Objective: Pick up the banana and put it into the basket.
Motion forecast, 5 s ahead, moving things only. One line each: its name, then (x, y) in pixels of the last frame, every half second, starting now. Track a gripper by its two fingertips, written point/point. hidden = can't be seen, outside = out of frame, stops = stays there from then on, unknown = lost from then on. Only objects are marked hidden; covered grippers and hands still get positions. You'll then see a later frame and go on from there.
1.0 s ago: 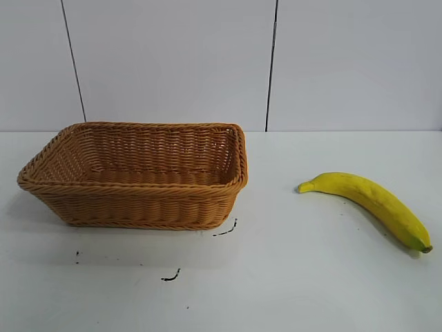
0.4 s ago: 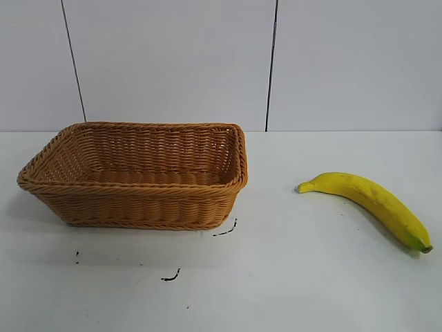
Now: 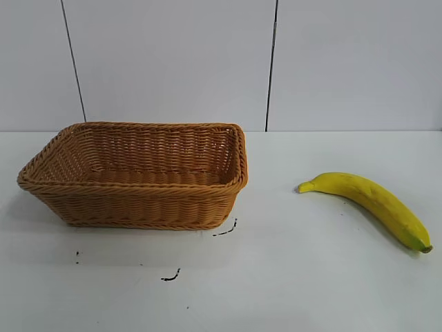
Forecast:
yellow banana: (374, 201) (374, 201) (374, 201) (374, 201) (374, 201) (372, 201) (363, 156) (358, 85) (295, 45) (173, 52) (135, 129)
robot's right gripper: outside outside (423, 87)/outside (363, 131)/(395, 121) (351, 187)/(380, 177) (350, 206)/(376, 199) (358, 200)/(373, 195) (356, 84)/(373, 80) (288, 50)/(302, 44) (151, 53)/(162, 43) (129, 135)/(138, 122)

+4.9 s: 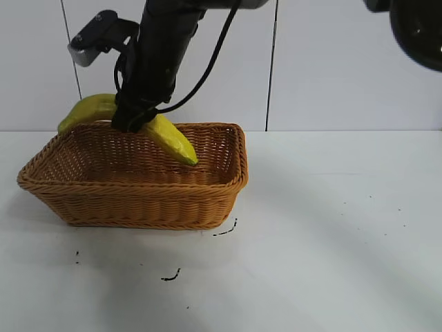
yellow banana: (134, 122) (140, 151) (143, 165) (145, 172) stops
robot's right gripper: (126, 126)/(136, 113) (132, 157)/(142, 144) (126, 134)/(158, 115) (209, 85)/(242, 78) (323, 76)/(357, 72) (350, 75)/(386, 72) (392, 98)/(438, 97) outside outside outside outside

